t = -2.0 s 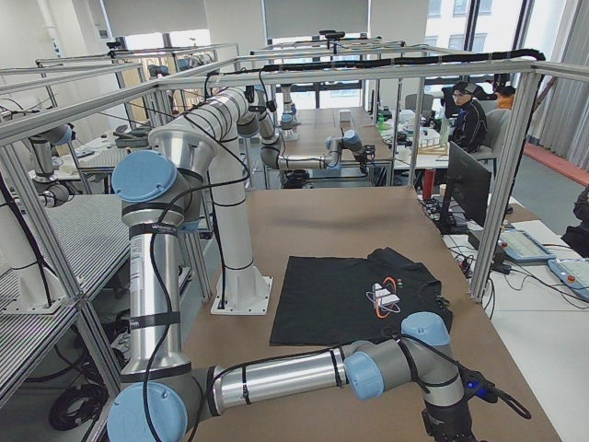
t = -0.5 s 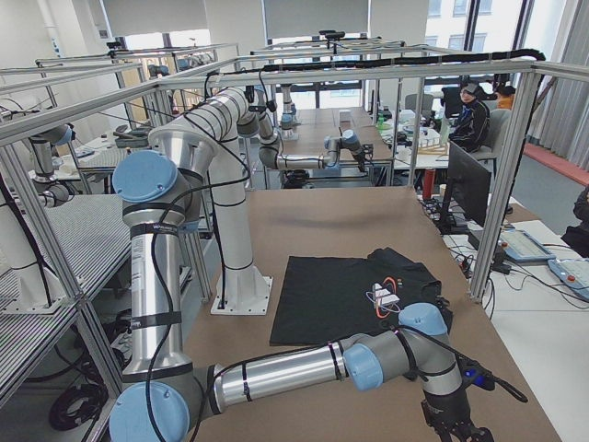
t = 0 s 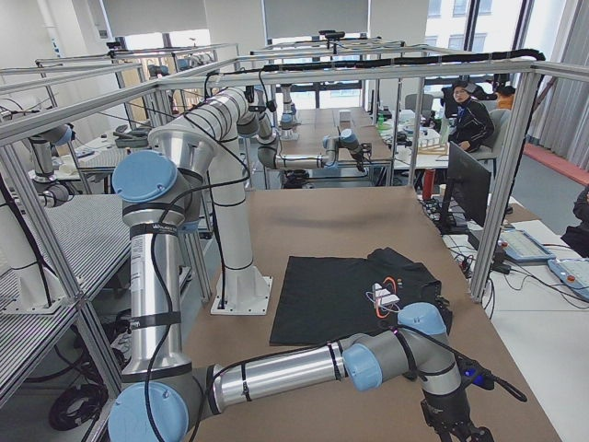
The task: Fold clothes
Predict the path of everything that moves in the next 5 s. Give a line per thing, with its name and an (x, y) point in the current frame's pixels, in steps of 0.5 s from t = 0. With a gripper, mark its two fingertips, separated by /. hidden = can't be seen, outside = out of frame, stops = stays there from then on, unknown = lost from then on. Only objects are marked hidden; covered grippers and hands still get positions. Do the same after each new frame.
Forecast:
left gripper: (360, 172)/(363, 171) (357, 172)/(360, 171) (355, 173)/(358, 172) (357, 176)/(360, 175) (359, 179)/(362, 178) (365, 186)/(368, 185) (375, 197)/(378, 196) (385, 208)/(389, 208) (390, 217)/(394, 216) (392, 223)/(396, 223) (393, 224)/(397, 223)
right gripper: outside outside outside outside outside (467, 432)/(477, 431) (454, 412)/(463, 411) (442, 392)/(450, 390) (432, 385)/(439, 382) (424, 384)/(431, 382) (421, 384)/(429, 382)

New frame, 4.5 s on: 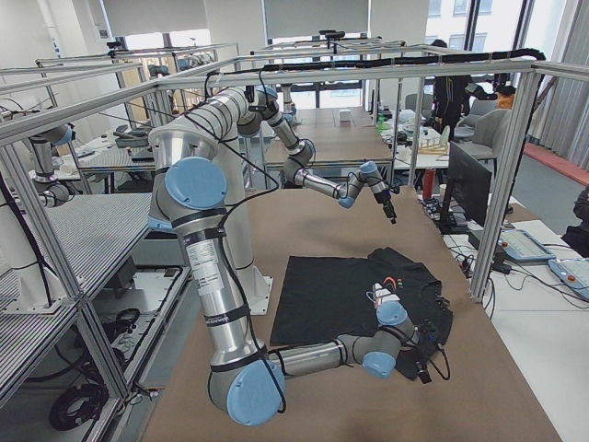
right gripper: (423, 384)/(431, 382) (421, 384)/(429, 382) (419, 385)/(426, 382) (416, 385)/(423, 382) (412, 385)/(418, 383) (409, 385)/(413, 383) (408, 375)/(412, 374) (407, 363)/(410, 362) (404, 327)/(408, 326) (403, 319)/(407, 318) (402, 315)/(406, 313)

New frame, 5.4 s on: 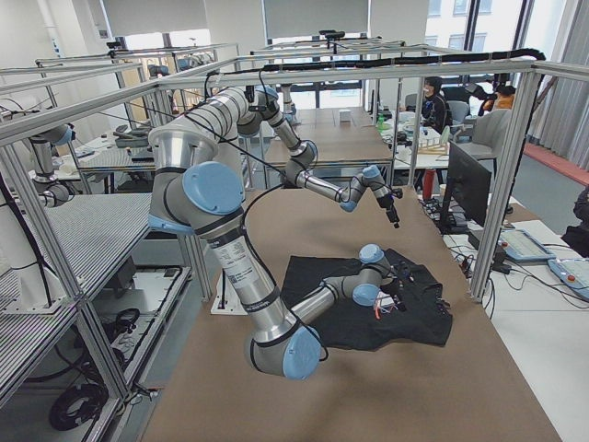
left gripper: (396, 228)/(399, 227) (393, 237)/(397, 235) (391, 244)/(395, 243) (388, 248)/(392, 246) (387, 250)/(390, 249) (387, 252)/(390, 251) (387, 253)/(390, 252) (387, 252)/(390, 251) (386, 248)/(389, 247) (385, 243)/(388, 242) (385, 241)/(387, 240)

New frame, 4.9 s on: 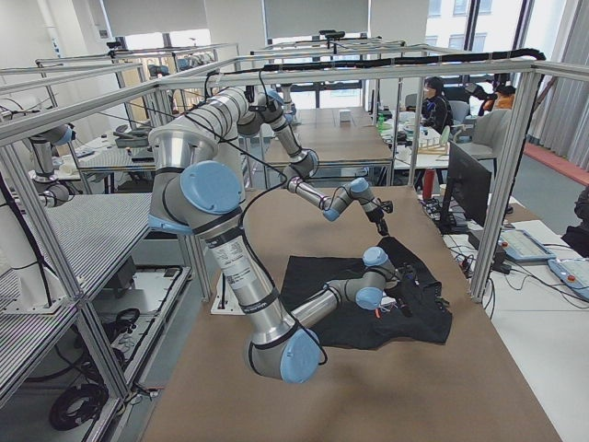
left gripper: (384, 239)/(387, 238) (387, 249)/(390, 248) (391, 259)/(394, 258) (394, 268)/(397, 267) (398, 268)/(403, 266) (406, 267)/(411, 265) (416, 265)/(421, 263) (423, 265)/(428, 262) stops

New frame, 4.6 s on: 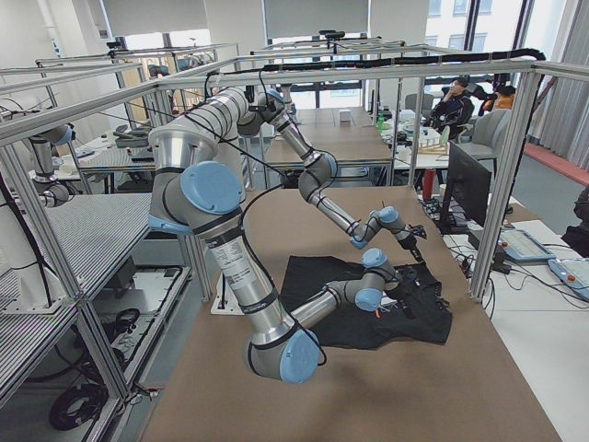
left gripper: (421, 264)/(423, 263) (423, 259)/(425, 258) (424, 254)/(427, 253) (426, 250)/(429, 249) (426, 246)/(431, 244) (403, 243)/(408, 242) (380, 241)/(384, 240) (374, 248)/(379, 247) (365, 255)/(371, 254) stops

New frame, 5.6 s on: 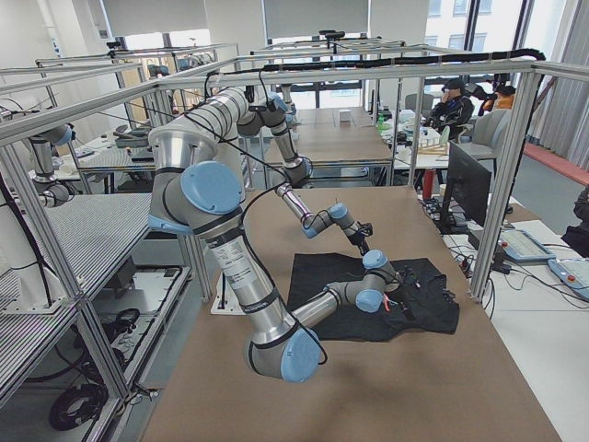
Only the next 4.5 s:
left gripper: (365, 259)/(368, 258) (368, 254)/(371, 253) (372, 249)/(374, 249) (373, 248)/(376, 246) (371, 245)/(376, 244) (368, 239)/(373, 238) (365, 234)/(369, 233) (358, 227)/(363, 226) (349, 222)/(353, 221) (336, 227)/(340, 226)
right gripper: (409, 320)/(415, 319) (407, 321)/(414, 319) (406, 321)/(413, 319) (405, 321)/(412, 320) (402, 321)/(409, 319) (396, 320)/(403, 319) (390, 320)/(396, 318) (368, 319)/(374, 317) (335, 320)/(341, 318) (308, 332)/(314, 331)

